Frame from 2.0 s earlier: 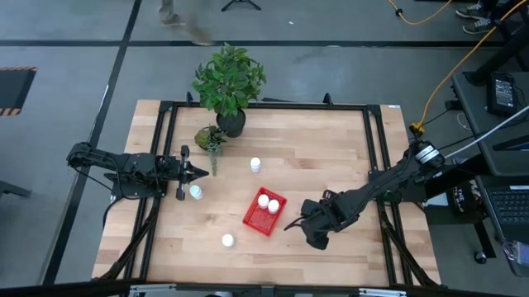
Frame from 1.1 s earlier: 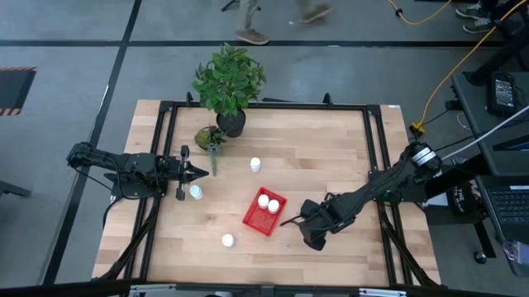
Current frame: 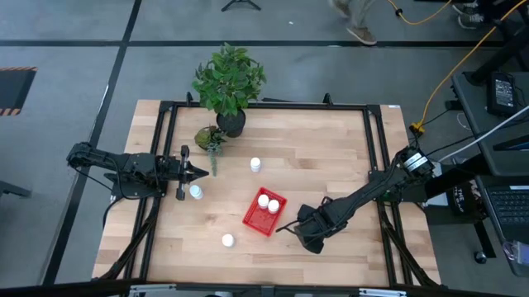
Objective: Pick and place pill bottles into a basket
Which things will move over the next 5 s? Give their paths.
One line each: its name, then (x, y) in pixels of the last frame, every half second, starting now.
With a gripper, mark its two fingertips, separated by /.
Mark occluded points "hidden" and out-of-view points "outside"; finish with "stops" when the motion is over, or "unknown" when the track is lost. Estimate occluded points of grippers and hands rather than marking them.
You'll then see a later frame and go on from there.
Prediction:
robot's right gripper: (315, 233)/(319, 222) (315, 231)/(318, 224) (307, 237)/(309, 229) (290, 239)/(291, 230) (274, 231)/(273, 223) (267, 224)/(266, 216) (261, 219)/(260, 211) (259, 217)/(258, 209) (256, 215)/(255, 207) stops

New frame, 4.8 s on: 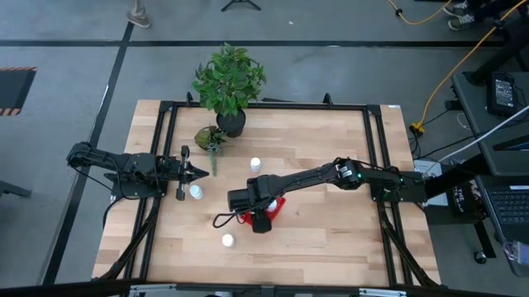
robot's right gripper: (256, 215)/(255, 204) (256, 218)/(254, 204) (258, 216)/(257, 200) (256, 185)/(255, 170) (250, 161)/(252, 147) (246, 160)/(249, 146) (252, 164)/(254, 150) (252, 162)/(255, 149) (252, 161)/(255, 148) (255, 164)/(258, 151) (255, 165)/(258, 153)

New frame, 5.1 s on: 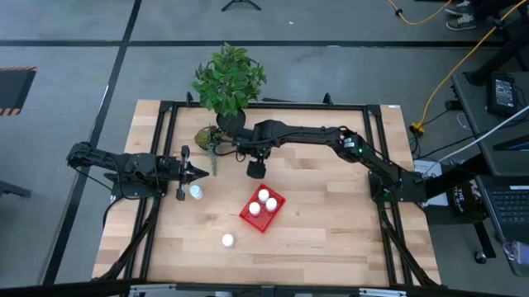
white pill bottle: hidden hidden (261, 172) (265, 174) (264, 172) hidden hidden (252, 163) stops
robot's right gripper: (256, 167)/(259, 154) (257, 165)/(260, 153) (274, 159)/(273, 146) (284, 149)/(280, 136) (283, 150)/(277, 137) (267, 159)/(260, 147) (264, 176)/(257, 164) (255, 164)/(249, 152) (253, 165)/(247, 154) (256, 163)/(250, 151) (259, 167)/(254, 156)

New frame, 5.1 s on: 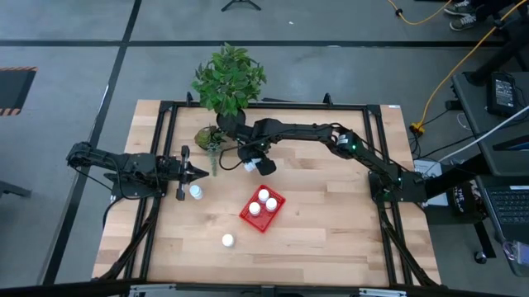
white pill bottle: (253, 164) (250, 161) (249, 163) (247, 164) (246, 164) hidden (271, 139) (268, 160) (265, 179) (265, 189) (264, 192)
robot's left gripper: (209, 174)/(209, 174) (209, 174)/(209, 174) (209, 174)/(209, 174) (209, 174)/(209, 174) (209, 174)/(209, 174) (209, 174)/(209, 174) (209, 172)/(209, 172) (208, 171)/(208, 171) (203, 163)/(203, 163) stops
robot's right gripper: (258, 167)/(252, 156) (255, 165)/(252, 158) (254, 169)/(250, 160) (252, 169)/(249, 162) (251, 169)/(248, 162) (249, 165)/(247, 157) (268, 145)/(268, 135) (267, 167)/(266, 158) (261, 184)/(260, 175) (264, 195)/(262, 186) (262, 198)/(261, 189)

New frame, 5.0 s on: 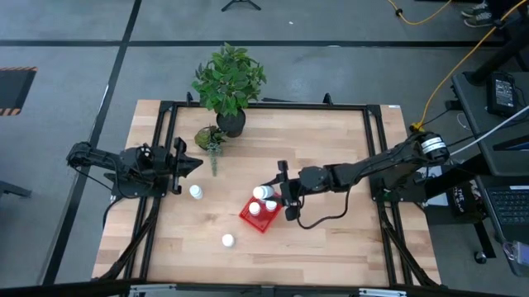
white pill bottle: (264, 192) (262, 197) (261, 195) (259, 193) (258, 189) (253, 185) (241, 188) stops
robot's left gripper: (203, 161)/(203, 162) (203, 164)/(203, 165) (205, 177)/(203, 182) (227, 172)/(222, 189) (251, 175)/(246, 194) (251, 176)/(245, 196) (250, 176)/(245, 196) (249, 177)/(244, 197) (247, 178)/(242, 197) (247, 180)/(243, 194) (246, 184)/(242, 195)
robot's right gripper: (262, 198)/(261, 189) (261, 204)/(259, 195) (260, 202)/(258, 193) (257, 199)/(256, 190) (255, 198)/(254, 188) (252, 189)/(251, 180) (239, 195)/(237, 186) (242, 194)/(241, 186) stops

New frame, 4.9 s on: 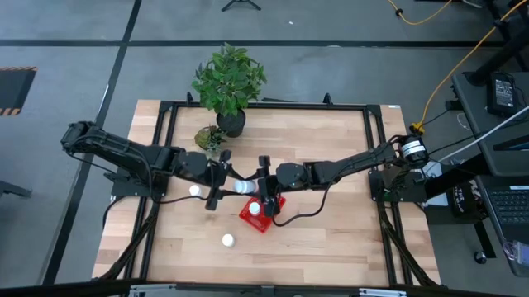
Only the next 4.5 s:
white pill bottle: (244, 186) (244, 189) (243, 192) (243, 193) (257, 196) (259, 202) (261, 207) (260, 210) stops
robot's left gripper: (246, 183)/(243, 194) (245, 184)/(242, 195) (245, 187)/(241, 198) (245, 188)/(241, 198) (259, 191)/(255, 201) (268, 204)/(263, 213) (266, 206)/(261, 215) (265, 207)/(260, 216) stops
robot's right gripper: (243, 192)/(242, 182) (245, 196)/(243, 180) (254, 190)/(253, 173) (280, 173)/(283, 156) (299, 180)/(304, 163) (299, 184)/(304, 167) stops

